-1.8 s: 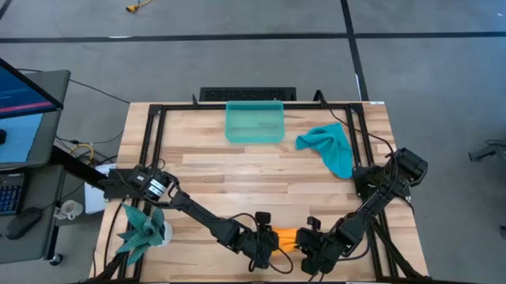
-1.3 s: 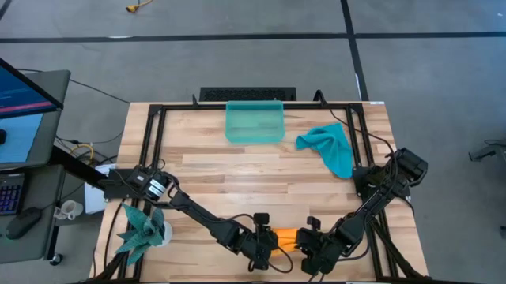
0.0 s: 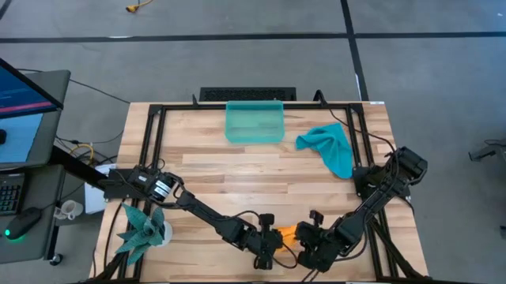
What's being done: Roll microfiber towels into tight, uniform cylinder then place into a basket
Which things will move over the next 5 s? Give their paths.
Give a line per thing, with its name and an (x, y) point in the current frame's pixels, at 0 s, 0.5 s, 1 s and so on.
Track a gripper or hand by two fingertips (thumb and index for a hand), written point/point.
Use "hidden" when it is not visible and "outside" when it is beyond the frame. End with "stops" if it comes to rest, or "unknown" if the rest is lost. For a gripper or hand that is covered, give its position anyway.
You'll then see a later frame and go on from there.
robot's left gripper: (278, 245)/(278, 245) (278, 245)/(278, 245) (278, 241)/(278, 241) (275, 256)/(275, 256) (283, 242)/(283, 242) (274, 236)/(274, 236) (269, 239)/(269, 239) stops
robot's right gripper: (295, 239)/(295, 238) (294, 230)/(294, 229) (294, 228)/(294, 227) (294, 227)/(294, 226) (294, 227)/(294, 226) (294, 227)/(294, 226) (294, 227)/(294, 226) (294, 227)/(294, 226) (294, 228)/(294, 226) (292, 229)/(294, 226) (295, 225)/(299, 219)

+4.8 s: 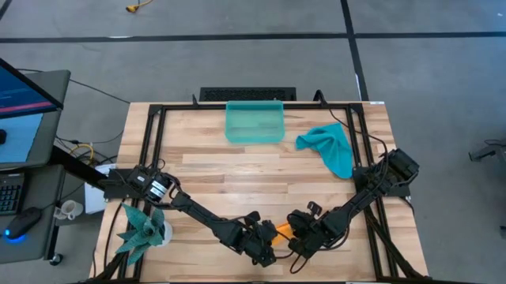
robot's left gripper: (267, 240)/(267, 240) (267, 240)/(267, 240) (267, 240)/(267, 240) (267, 240)/(267, 240) (267, 240)/(267, 240) (267, 237)/(268, 241) (268, 240)/(269, 244) (277, 234)/(278, 238) (274, 234)/(275, 237) (270, 238)/(271, 241) (267, 238)/(268, 241)
robot's right gripper: (294, 229)/(296, 223) (302, 219)/(305, 214) (291, 226)/(293, 220) (285, 232)/(286, 229) stops

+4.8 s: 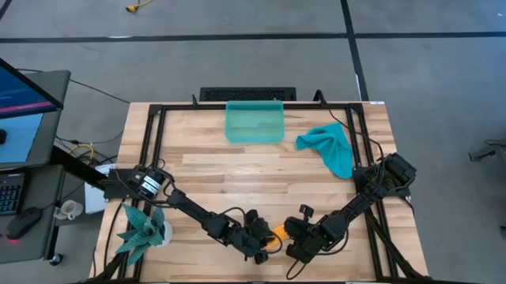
robot's left gripper: (268, 238)/(269, 241) (266, 237)/(268, 240) (266, 237)/(268, 240) (266, 237)/(268, 240) (266, 237)/(268, 240) (267, 237)/(268, 240) (267, 237)/(268, 240) (267, 237)/(268, 240) (267, 237)/(268, 240) (267, 236)/(268, 239) (257, 224)/(257, 228)
robot's right gripper: (288, 231)/(289, 229) (288, 232)/(289, 227) (289, 230)/(291, 224) (298, 230)/(299, 224) (298, 240)/(296, 233) (294, 241)/(289, 229) (293, 237)/(288, 224) (296, 235)/(291, 222) (295, 235)/(292, 223) (294, 232)/(294, 229) (293, 232)/(293, 229)

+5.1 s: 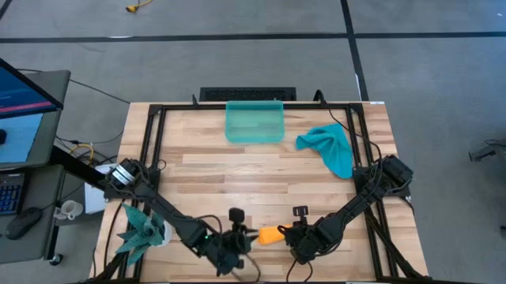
orange microfiber towel: (275, 234) (275, 234) (275, 234) (274, 233) (273, 229) (272, 217) (267, 185) (264, 154) (262, 123) (260, 110) (258, 110)
robot's left gripper: (259, 229)/(259, 233) (261, 232)/(261, 240) (272, 233)/(271, 249) (270, 226)/(269, 239) (266, 228)/(265, 231) (262, 216)/(262, 218) (256, 184)/(256, 186) (253, 144)/(253, 146) (252, 107)/(253, 109) (248, 105)/(249, 107) (246, 106)/(246, 107)
robot's right gripper: (293, 232)/(293, 229) (293, 232)/(293, 229) (292, 232)/(292, 229) (291, 232)/(291, 229) (291, 231)/(290, 228) (286, 219)/(286, 217) (278, 187)/(278, 185) (272, 155)/(272, 153) (271, 121)/(271, 118) (266, 116)/(266, 114) (268, 113)/(268, 111)

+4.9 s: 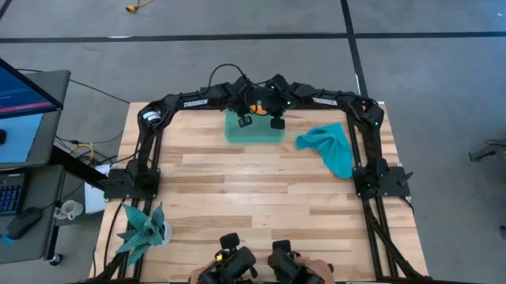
orange microfiber towel: (258, 110) (258, 112) (258, 113) (258, 113) (261, 114) (262, 115) (262, 117) (263, 117) (265, 117) stops
hand on the left: (222, 271)/(217, 259) (222, 271)/(218, 258) (222, 271)/(218, 258) (222, 271)/(217, 254) (225, 271)/(220, 254) (227, 273)/(223, 257) (227, 278)/(221, 267) (222, 282)/(215, 276) (218, 282)/(210, 278) outside outside
hand on the right: (295, 268)/(296, 258) (295, 270)/(296, 259) (295, 270)/(297, 259) (296, 270)/(299, 259) (297, 270)/(301, 260) (297, 270)/(302, 260) (296, 269)/(301, 260) (296, 268)/(301, 258) (299, 271)/(305, 258) (304, 278)/(308, 260) outside
robot's left gripper: (246, 106)/(246, 107) (246, 109)/(246, 110) (245, 109)/(246, 110) (243, 107)/(245, 112) (243, 105)/(246, 114) (250, 100)/(253, 108) (248, 95)/(251, 104) (247, 99)/(249, 108) (243, 90)/(245, 100) (231, 90)/(234, 101) (241, 121)/(243, 132)
robot's right gripper: (268, 114)/(268, 112) (268, 116)/(268, 115) (268, 117)/(268, 115) (271, 118)/(271, 116) (274, 118)/(274, 116) (275, 118)/(275, 116) (275, 119)/(274, 116) (274, 121)/(274, 116) (279, 122)/(279, 111) (284, 118)/(285, 106) (301, 143)/(305, 133)

